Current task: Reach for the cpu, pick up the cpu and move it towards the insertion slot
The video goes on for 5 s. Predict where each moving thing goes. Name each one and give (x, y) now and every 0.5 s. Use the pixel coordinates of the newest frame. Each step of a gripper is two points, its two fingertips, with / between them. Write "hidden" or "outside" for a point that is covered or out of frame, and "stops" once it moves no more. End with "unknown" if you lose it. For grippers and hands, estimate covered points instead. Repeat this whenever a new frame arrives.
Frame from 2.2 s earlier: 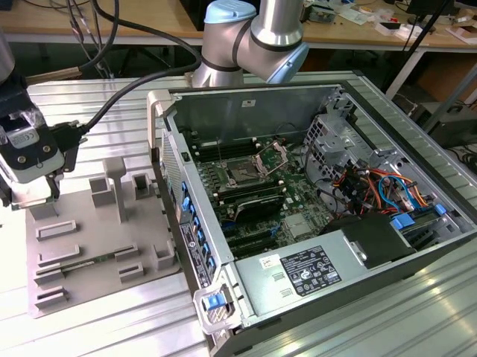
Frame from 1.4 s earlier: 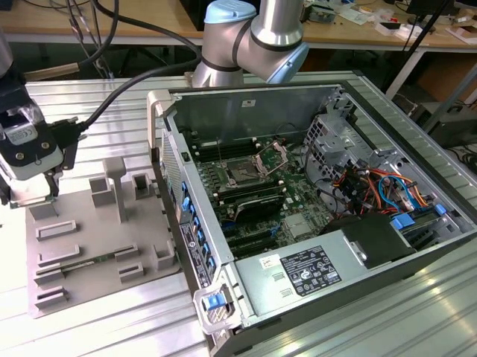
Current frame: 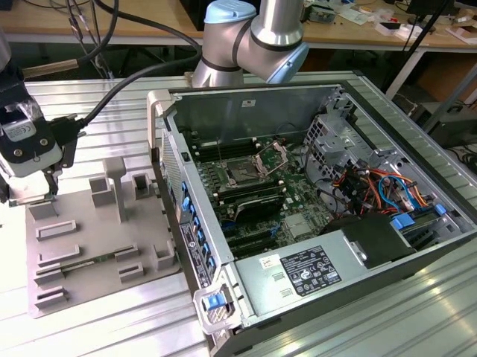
silver square CPU chip: (30, 187) (29, 187) (29, 187) (29, 186) (28, 185) (27, 184) (26, 183) (25, 181) stops
gripper: (51, 185)/(10, 193) (51, 185)/(10, 193) (51, 184)/(10, 192) (51, 184)/(9, 192) (51, 183)/(9, 191) (50, 182)/(8, 190) (50, 181)/(7, 189) (49, 180)/(7, 188) (49, 179)/(6, 187) stops

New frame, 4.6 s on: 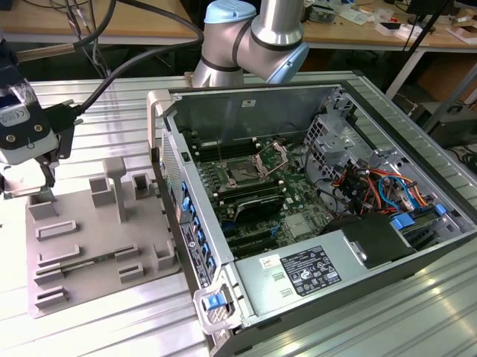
silver square CPU chip: (24, 179) (23, 178) (23, 177) (22, 176) (21, 176) (20, 174) (20, 173) (19, 172) (18, 170) (16, 167) (16, 165)
gripper: (48, 177)/(5, 185) (48, 176)/(5, 184) (47, 175)/(4, 183) (47, 175)/(4, 183) (47, 174)/(3, 182) (46, 173)/(3, 181) (46, 172)/(2, 179) (45, 170)/(1, 178) (44, 168)/outside (43, 166)/outside (42, 164)/outside

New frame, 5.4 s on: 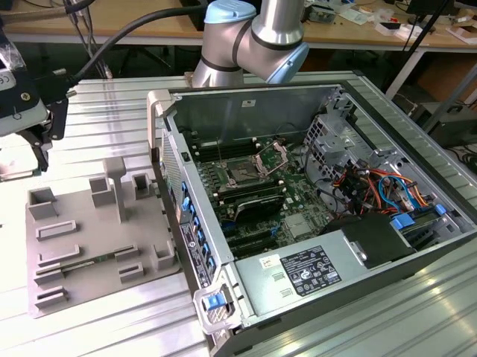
silver square CPU chip: (15, 164) (14, 162) (13, 160) (12, 158) (11, 156) (10, 154) (10, 153) (8, 150) (7, 148) (6, 146) (5, 144)
gripper: (42, 162)/outside (40, 160)/outside (40, 158)/outside (39, 156)/outside (38, 154)/outside (37, 152)/outside (37, 151)/outside (36, 150)/outside (35, 147)/outside (34, 145)/outside (33, 143)/outside

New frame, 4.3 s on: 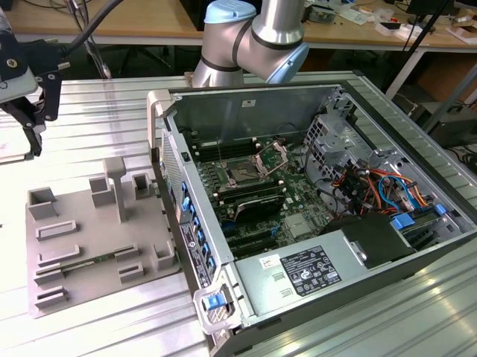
silver square CPU chip: (7, 147) (6, 145) (5, 143) (4, 141) (3, 139) (2, 137) (1, 135) (1, 134) (1, 134) (5, 133) (9, 133)
gripper: (35, 146)/outside (34, 144)/outside (33, 141)/outside (32, 139)/outside (31, 137)/outside (30, 135)/outside (29, 132)/outside (29, 132)/outside (29, 131)/outside (32, 131)/outside (38, 131)/outside

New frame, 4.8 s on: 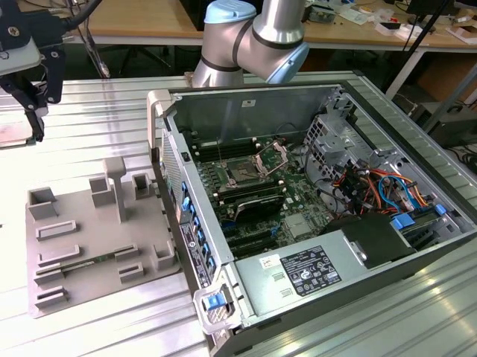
silver square CPU chip: (7, 133) (11, 133) (14, 132) (17, 132) (19, 132) (23, 131) (26, 131) (31, 130) (33, 130) (35, 129) (37, 129)
gripper: (36, 131)/outside (40, 131)/outside (43, 130)/outside (45, 130)/outside (48, 130)/outside (51, 129)/(2, 136) (55, 129)/(6, 136) (58, 129)/(9, 135) (60, 129)/(11, 135) (61, 129)/(13, 135) (63, 128)/(15, 135)

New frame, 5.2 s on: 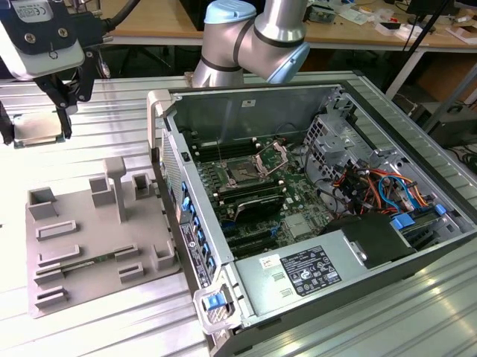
silver square CPU chip: (38, 129) (41, 129) (45, 128) (48, 128) (53, 127) (58, 127) (62, 126) (67, 126) (71, 125) (75, 125) (79, 125)
gripper: (64, 128)/(16, 135) (66, 128)/(18, 134) (69, 128)/(22, 134) (74, 127)/(27, 134) (78, 127)/(31, 133) (82, 127)/(36, 133) (86, 126)/(40, 132) (91, 126)/(46, 132) (95, 125)/(51, 131) (99, 125)/(55, 131) (102, 125)/(58, 131)

